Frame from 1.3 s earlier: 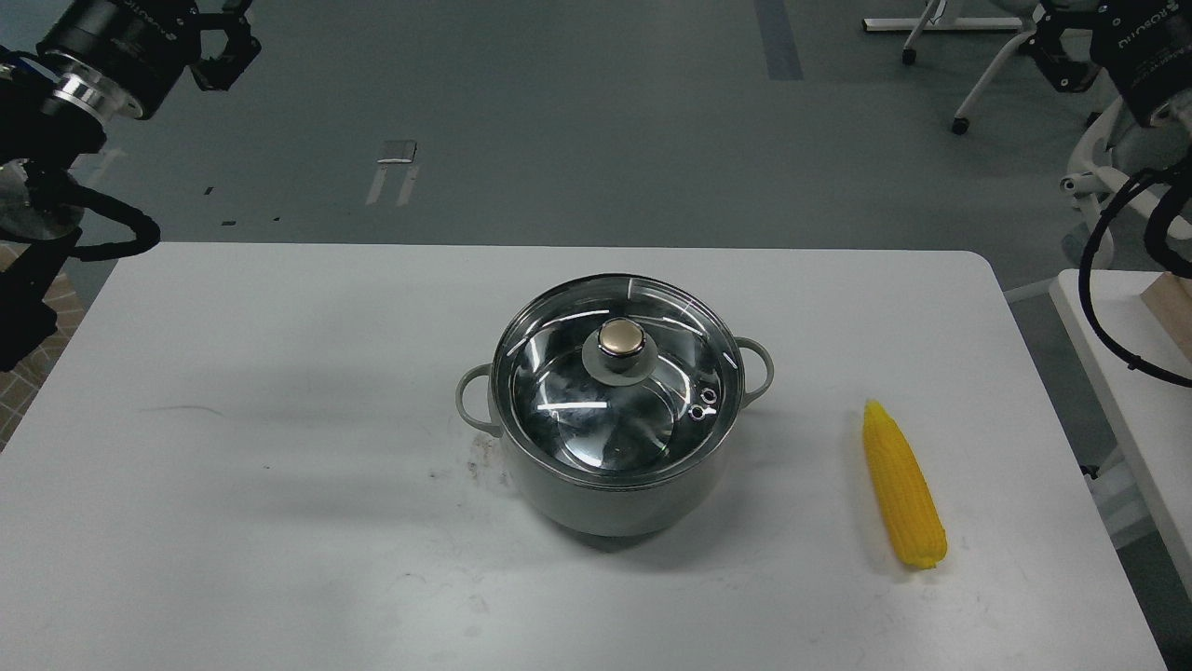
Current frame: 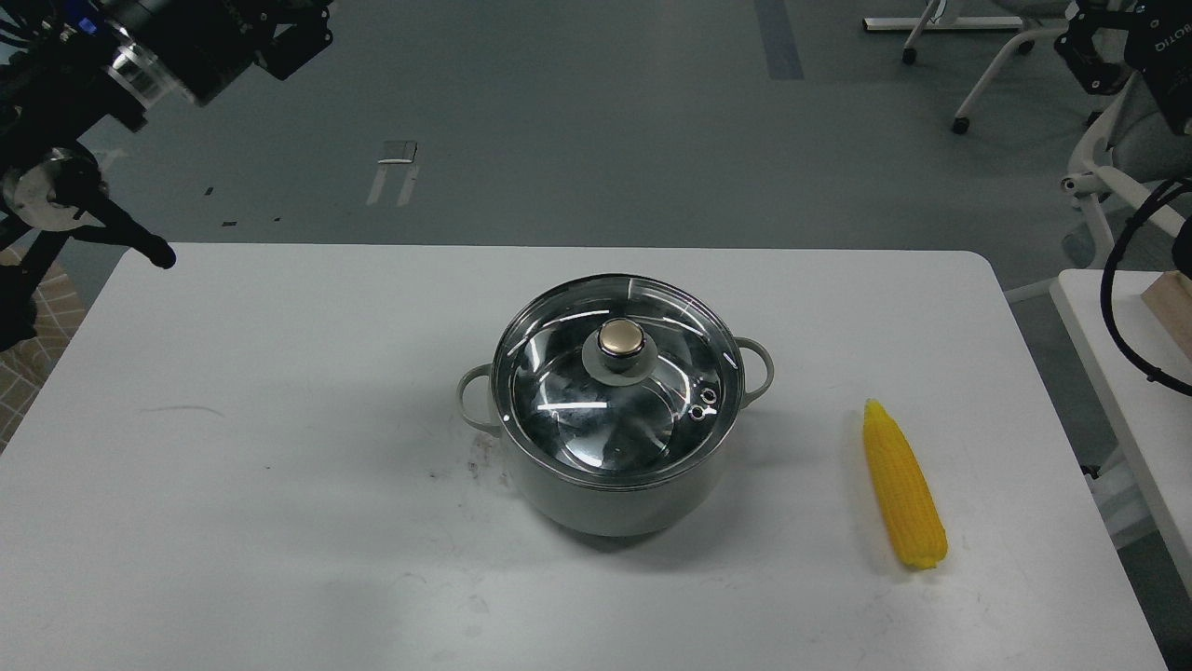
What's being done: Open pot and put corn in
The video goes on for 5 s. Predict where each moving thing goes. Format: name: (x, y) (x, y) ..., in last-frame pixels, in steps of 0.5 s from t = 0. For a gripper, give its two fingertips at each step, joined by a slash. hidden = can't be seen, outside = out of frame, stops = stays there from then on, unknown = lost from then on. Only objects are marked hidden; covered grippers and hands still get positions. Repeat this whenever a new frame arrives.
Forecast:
glass pot lid: (617, 378) (617, 378) (617, 378) (617, 378) (618, 375) (498, 328) (312, 326) (235, 402) (240, 430) (246, 445) (246, 445)
robot's left gripper: outside (561, 168)/(522, 152) (660, 356)/(631, 296) (648, 359)/(618, 305) (646, 351)/(634, 331) (582, 250)/(574, 237) (303, 300)/(290, 290) (233, 367)/(216, 360) (255, 396)/(216, 381) (242, 312)/(186, 300) outside/(268, 15)
robot's right gripper: outside outside outside outside outside outside outside outside outside/(1046, 16) (1058, 30)/(1019, 115) (903, 239)/(962, 246)

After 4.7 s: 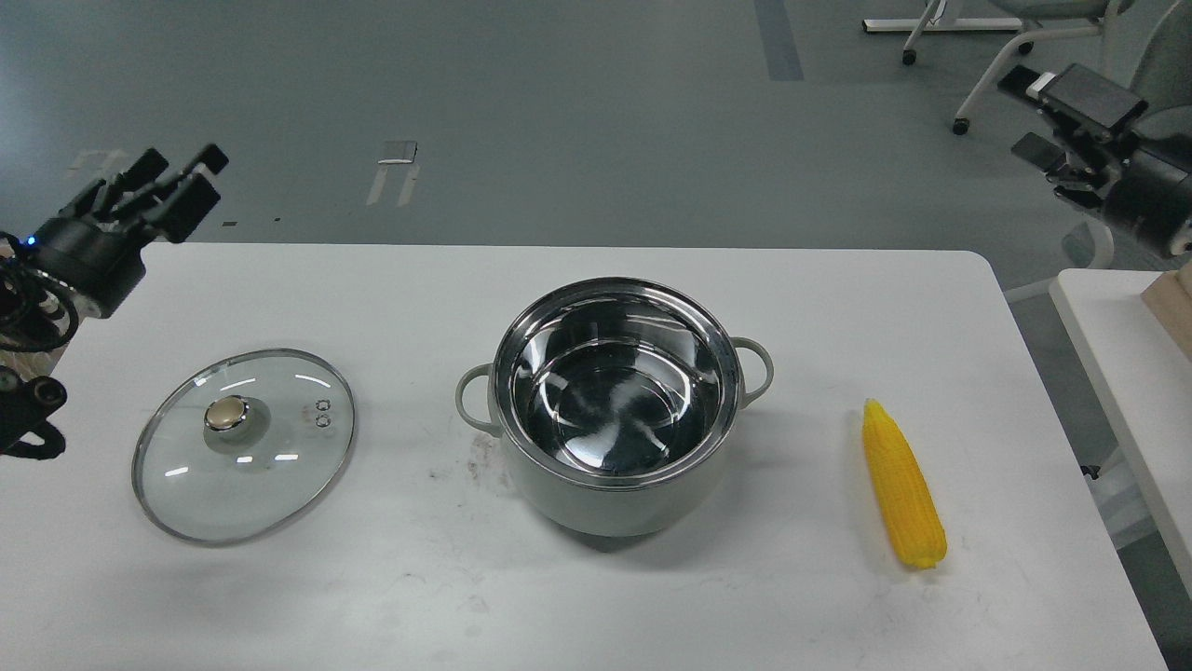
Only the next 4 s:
yellow corn cob: (903, 486) (903, 486) (903, 486) (919, 432) (905, 335) (656, 290) (631, 371) (630, 392) (629, 408)
robot's left gripper: (216, 136)/(164, 144) outside outside outside outside outside outside outside outside
robot's right gripper: (998, 93)/(1013, 151) (882, 339)/(947, 331) (877, 466)/(931, 460) (900, 477)/(905, 476) (923, 288)/(923, 288) (626, 301)/(630, 301) (604, 368)/(661, 351) (598, 355)/(659, 336) outside

